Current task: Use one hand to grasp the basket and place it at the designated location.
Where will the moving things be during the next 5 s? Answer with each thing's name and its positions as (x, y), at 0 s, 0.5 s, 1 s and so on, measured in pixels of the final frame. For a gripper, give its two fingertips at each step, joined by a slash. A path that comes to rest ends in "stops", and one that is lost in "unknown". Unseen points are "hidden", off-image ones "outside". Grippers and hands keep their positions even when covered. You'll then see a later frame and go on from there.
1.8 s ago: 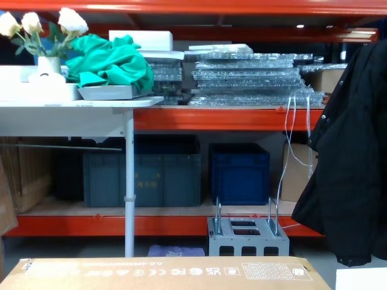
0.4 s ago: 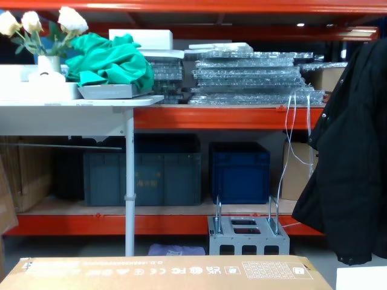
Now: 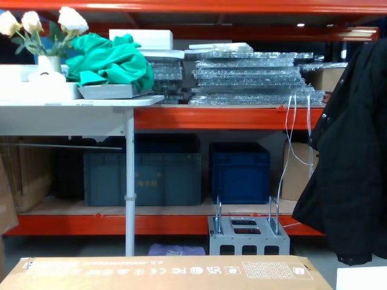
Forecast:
clear plastic basket with wooden handle: hidden (383, 138) (379, 191) (368, 199) (358, 207) (345, 214) (325, 219) (300, 232) (280, 244) (266, 259) (260, 270)
black robot gripper: outside outside outside outside outside outside (385, 194)/(386, 197) (366, 219)/(370, 222) (336, 253)/(341, 256) (309, 289)/(313, 289) (299, 289)/(304, 289)

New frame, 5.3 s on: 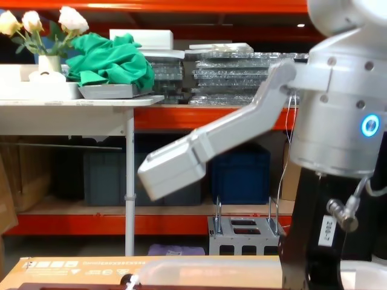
black robot gripper: (293, 289)/(299, 289) (291, 289)/(297, 289) (292, 289)/(299, 289) (288, 289)/(315, 289) (285, 289)/(319, 289) (285, 288)/(321, 289) (291, 273)/(323, 289) (299, 247)/(323, 281) (305, 224)/(328, 259) (305, 224)/(328, 259) (302, 225)/(324, 266)

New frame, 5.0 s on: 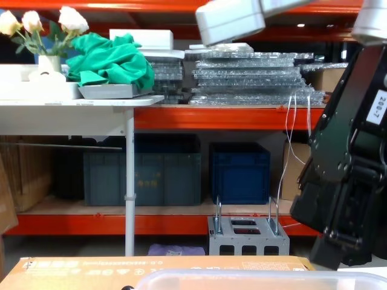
clear plastic basket with wooden handle: (257, 283) (257, 283) (257, 283) (257, 283) (257, 283) (257, 283) (257, 283) (257, 281) (258, 271) (258, 261) (261, 250)
black robot gripper: (302, 225)/(324, 266) (294, 244)/(320, 283) (287, 267)/(317, 289) (281, 285)/(315, 289) (278, 289)/(311, 289) (278, 289)/(305, 289) (283, 289)/(296, 289) (290, 289)/(295, 289) (293, 286)/(298, 288) (297, 283)/(301, 286) (303, 271)/(306, 275)

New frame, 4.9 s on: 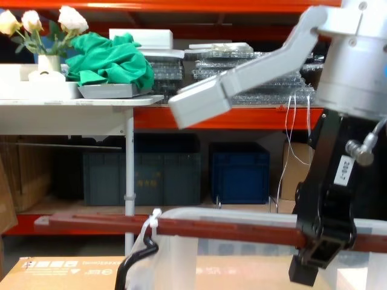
clear plastic basket with wooden handle: (259, 254) (272, 233) (289, 222) (317, 201) (342, 186) (366, 170) (380, 166) (382, 115) hidden hidden hidden
black robot gripper: (300, 280)/(303, 285) (313, 234)/(316, 238) (337, 201)/(340, 205) (380, 169)/(383, 173) outside outside outside outside outside outside outside

